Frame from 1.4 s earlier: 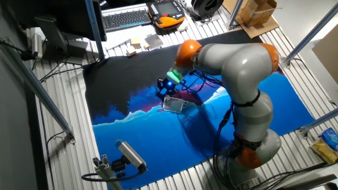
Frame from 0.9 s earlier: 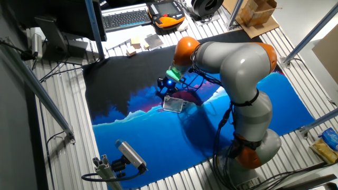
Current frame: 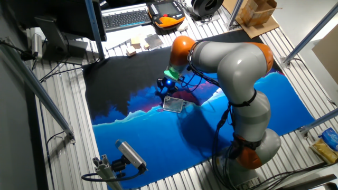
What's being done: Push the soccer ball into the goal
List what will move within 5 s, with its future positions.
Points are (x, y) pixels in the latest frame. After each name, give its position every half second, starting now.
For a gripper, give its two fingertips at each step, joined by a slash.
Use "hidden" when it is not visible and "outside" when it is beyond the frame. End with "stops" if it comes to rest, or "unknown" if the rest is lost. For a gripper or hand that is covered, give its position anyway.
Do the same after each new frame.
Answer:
gripper: (161, 92)/(165, 94) (162, 92)/(166, 94) (162, 93)/(167, 94) (162, 93)/(167, 95) (164, 94)/(168, 95) (165, 95)/(169, 95) (166, 95)/(170, 95) (166, 96)/(171, 96) (167, 97)/(171, 98) (169, 94)/(172, 94) (173, 90)/(173, 90)

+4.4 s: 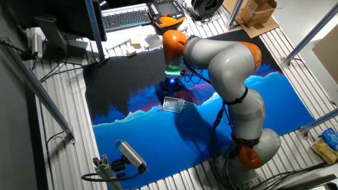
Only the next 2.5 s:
gripper: (168, 95)/(172, 95) (173, 91)/(173, 91) (176, 86)/(176, 86) (182, 84)/(182, 84) (186, 84)/(186, 84) (189, 86)/(189, 86)

